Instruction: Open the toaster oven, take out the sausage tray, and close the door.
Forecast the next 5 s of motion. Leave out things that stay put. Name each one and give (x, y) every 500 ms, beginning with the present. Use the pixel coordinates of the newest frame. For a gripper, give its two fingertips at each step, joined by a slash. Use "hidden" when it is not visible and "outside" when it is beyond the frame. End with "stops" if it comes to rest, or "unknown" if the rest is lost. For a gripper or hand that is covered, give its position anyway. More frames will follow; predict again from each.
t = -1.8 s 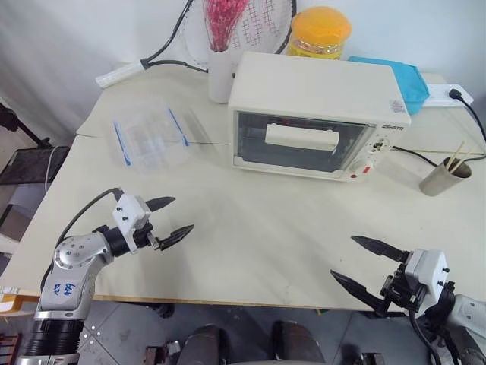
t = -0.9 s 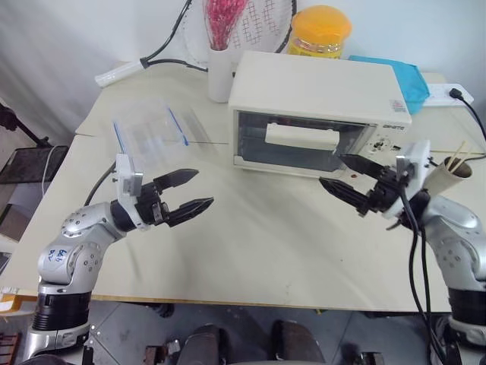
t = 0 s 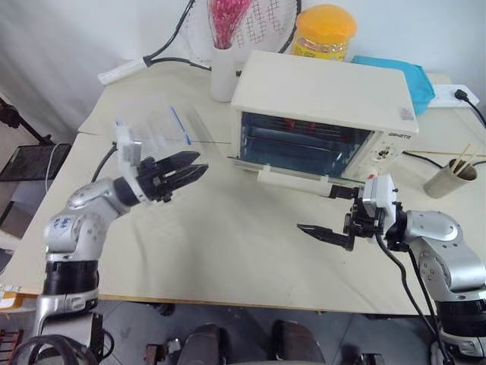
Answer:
glass oven door with white handle: (295, 174) (294, 182) (291, 190) (286, 197) (282, 204) (280, 204) (278, 204) (276, 204) (277, 204) (280, 204) (282, 204)
metal baking tray: (303, 124) (308, 125) (308, 125) (303, 124) (298, 123) (296, 123) (294, 123) (292, 123) (290, 134) (286, 151) (288, 168)
red sausage: (289, 119) (295, 119) (294, 119) (289, 118) (285, 118) (283, 118) (281, 118) (279, 118) (276, 129) (273, 148) (274, 167)
red sausage: (316, 120) (321, 121) (320, 121) (315, 120) hidden hidden hidden hidden hidden (311, 151) (323, 172)
left gripper: (200, 154)/(209, 166) (238, 151)/(241, 158) (243, 159)/(248, 168) (227, 174)/(236, 190) (213, 185)/(228, 207) (213, 181)/(228, 202) (222, 161)/(237, 181) (237, 129)/(252, 148) (241, 118)/(255, 135) (238, 121)/(251, 135) (228, 155)/(230, 165)
right gripper: (315, 186)/(297, 225) (316, 197)/(302, 235) (314, 185)/(299, 221) (310, 157)/(289, 191) (298, 128)/(290, 151) (300, 126)/(294, 140) (297, 126)/(293, 134) (291, 127)/(289, 133) (287, 143)/(286, 148) (285, 170)/(285, 175) (286, 187)/(287, 193)

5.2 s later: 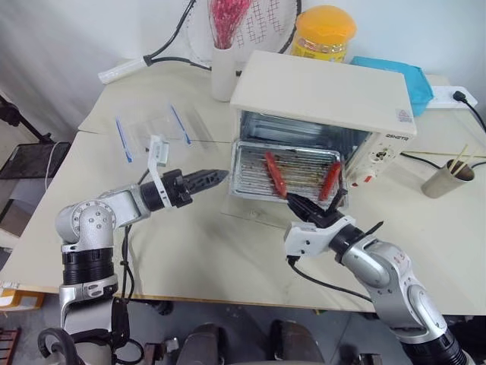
glass oven door with white handle: (284, 205) (284, 205) (284, 205) (284, 205) (283, 205) (284, 205) (298, 159) (309, 148) (305, 148) (310, 148) (304, 148)
metal baking tray: (289, 174) (271, 188) (272, 186) (245, 180) (191, 207) (152, 200) (158, 193) (192, 210) (250, 220) (277, 226) (270, 232)
red sausage: (276, 174) (260, 190) (255, 193) (232, 189) (184, 214) (149, 210) (156, 206) (186, 222) (229, 230) (259, 231) (265, 228)
red sausage: (330, 181) (320, 187) (320, 183) (285, 167) (232, 186) (174, 177) (157, 182) (193, 197) (247, 211) (286, 224) (302, 245)
left gripper: (229, 172)/(224, 179) (232, 182)/(230, 186) (232, 185)/(230, 188) (207, 188)/(206, 192) (157, 219)/(156, 223) (127, 222)/(128, 226) (133, 214)/(134, 217) (162, 222)/(163, 226) (210, 219)/(210, 223) (241, 216)/(239, 219) (237, 213)/(230, 219)
right gripper: (287, 193)/(288, 199) (276, 207)/(279, 213) (274, 207)/(278, 213) (279, 196)/(272, 230) (343, 229)/(339, 239) (339, 232)/(340, 236) (344, 177)/(345, 181) (352, 202)/(347, 210) (364, 237)/(345, 276) (390, 256)/(367, 294) (381, 246)/(358, 284)

